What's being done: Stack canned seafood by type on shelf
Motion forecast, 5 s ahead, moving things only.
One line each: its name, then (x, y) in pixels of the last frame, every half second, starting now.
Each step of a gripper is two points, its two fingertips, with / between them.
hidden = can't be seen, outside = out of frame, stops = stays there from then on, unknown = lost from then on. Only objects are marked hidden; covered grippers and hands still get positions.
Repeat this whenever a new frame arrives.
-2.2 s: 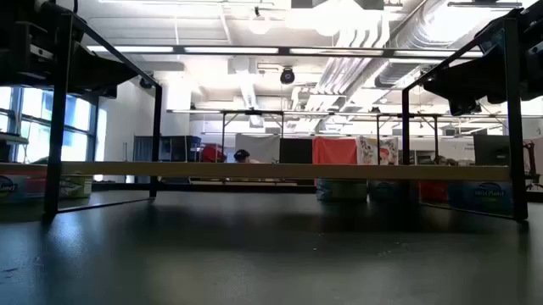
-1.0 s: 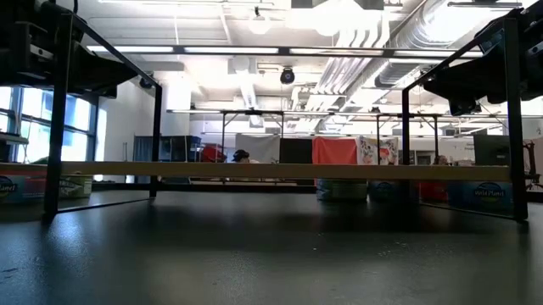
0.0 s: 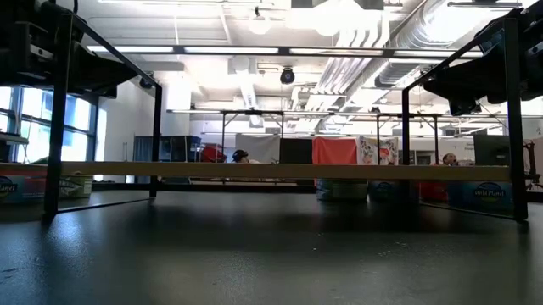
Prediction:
wooden shelf with black metal frame: (283, 161) (283, 161) (327, 124) (291, 144) (291, 144) (291, 144) (290, 144) (281, 134) (294, 131) (287, 138) (276, 148)
right gripper: (423, 84)/(424, 87) (423, 84)/(424, 87) (450, 2)/(445, 25) (485, 76)/(486, 97) (436, 16)/(440, 35) (422, 25)/(431, 53) (417, 46)/(425, 61) (409, 50)/(415, 57) (391, 47)/(396, 51) (360, 60)/(364, 65) (348, 83)/(352, 86)

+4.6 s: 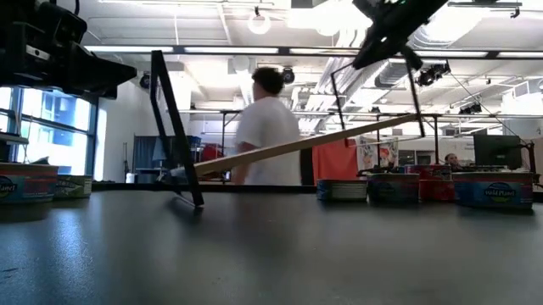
wooden shelf with black metal frame: (284, 140) (274, 150) (263, 161) (268, 164) (271, 167) stops
left gripper: (137, 72)/(135, 75) (137, 72)/(135, 75) (137, 72)/(135, 75) (137, 64)/(136, 68) (141, 47)/(139, 51) (170, 53)/(168, 57) (173, 96)/(168, 99) (175, 134)/(169, 135) (178, 127)/(173, 130) (181, 108)/(176, 111) (177, 118)/(173, 122)
right gripper: (353, 64)/(357, 69) (346, 87)/(351, 91) (340, 110)/(345, 113) (349, 123)/(354, 126) (344, 108)/(361, 111) (350, 64)/(364, 69) (364, 59)/(372, 73) (378, 57)/(379, 76) (380, 58)/(382, 77) (372, 107)/(383, 117) (363, 119)/(376, 124)

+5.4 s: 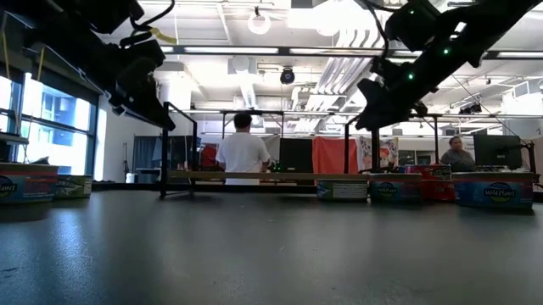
wooden shelf with black metal frame: (270, 169) (267, 168) (265, 167) (262, 166) stops
green tuna can: (342, 190) (336, 190) (331, 190) (325, 190) (325, 190) (325, 190) (325, 190) (325, 190) (323, 190) (321, 190) (315, 188)
left gripper: (175, 126)/(170, 130) (177, 119)/(173, 123) (179, 112)/(175, 116) (182, 104)/(178, 108) (186, 97)/(183, 101) (178, 83)/(174, 88) (172, 76)/(168, 80) (201, 83)/(197, 86) (231, 88)/(227, 92) (261, 91)/(259, 96) (278, 104)/(274, 111)
right gripper: (356, 128)/(370, 130) (355, 120)/(366, 121) (354, 112)/(361, 113) (353, 103)/(357, 105) (360, 96)/(364, 98) (364, 111)/(370, 114) (356, 121)/(361, 124) (342, 126)/(346, 131) (331, 144)/(338, 146) (322, 170)/(335, 167) (311, 180)/(327, 176)

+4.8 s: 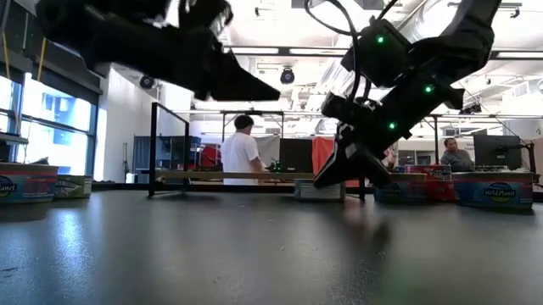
green tuna can: (319, 190) (309, 185) (300, 180) (292, 177) (293, 167) (281, 153) (256, 132) (217, 150) (215, 157) (215, 160) (213, 164)
left gripper: (280, 93)/(277, 98) (274, 121)/(269, 131) (269, 148)/(260, 164) (283, 150)/(277, 178) (280, 150)/(281, 176) (272, 135)/(267, 156) (255, 116)/(249, 129) (223, 136)/(221, 147) (226, 142)/(221, 154) (228, 143)/(224, 155) (228, 146)/(225, 151)
right gripper: (316, 186)/(333, 180) (304, 172)/(318, 170) (291, 158)/(304, 160) (283, 152)/(295, 154) (281, 147)/(291, 151) (304, 104)/(309, 110) (327, 100)/(329, 106) (331, 126)/(334, 131) (327, 133)/(330, 138) (327, 133)/(330, 138) (329, 128)/(332, 133)

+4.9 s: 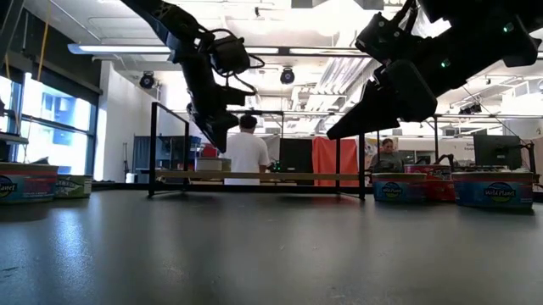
blue Wild Planet can: (400, 188) (400, 188) (400, 188) (400, 188) (399, 188) (397, 188) (394, 178) (375, 173) (351, 173) (350, 173) (342, 169)
left gripper: (226, 147)/(223, 152) (235, 142)/(232, 147) (244, 137)/(241, 141) (269, 128)/(266, 131) (277, 118)/(272, 123) (282, 112)/(277, 118) (284, 108)/(280, 115) (284, 107)/(281, 114) (284, 107)/(281, 114) (283, 110)/(278, 116) (282, 112)/(277, 118)
right gripper: (327, 133)/(330, 138) (337, 108)/(340, 113) (347, 82)/(351, 88) (385, 68)/(389, 73) (392, 131)/(393, 128) (394, 175)/(395, 166) (388, 182)/(392, 167) (362, 164)/(368, 154) (354, 129)/(352, 124) (358, 173)/(361, 162) (343, 167)/(351, 161)

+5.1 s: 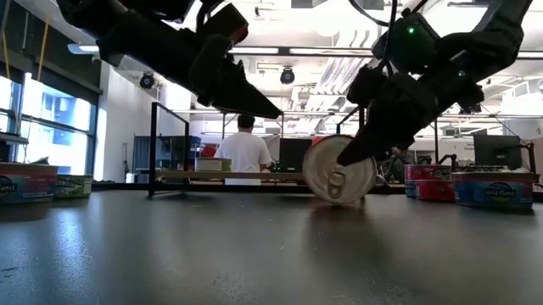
blue Wild Planet can: (340, 169) (264, 103) (240, 138) (242, 151) (247, 152) (248, 152) (248, 152) (248, 152) (249, 152) (248, 152) (243, 151)
left gripper: (282, 113)/(277, 119) (230, 28)/(227, 34) (202, 41)/(199, 47) (196, 53)/(192, 58) (194, 55)/(191, 61) (193, 62)/(190, 68) (193, 67)/(189, 73) (194, 68)/(191, 74) stops
right gripper: (339, 162)/(348, 158) (265, 90)/(279, 97) (238, 127)/(257, 135) (240, 135)/(258, 144) (245, 124)/(259, 138) (248, 119)/(261, 132) (258, 119)/(265, 125) (257, 125)/(265, 129) (252, 132)/(264, 135) (247, 136)/(263, 140) (246, 133)/(262, 141)

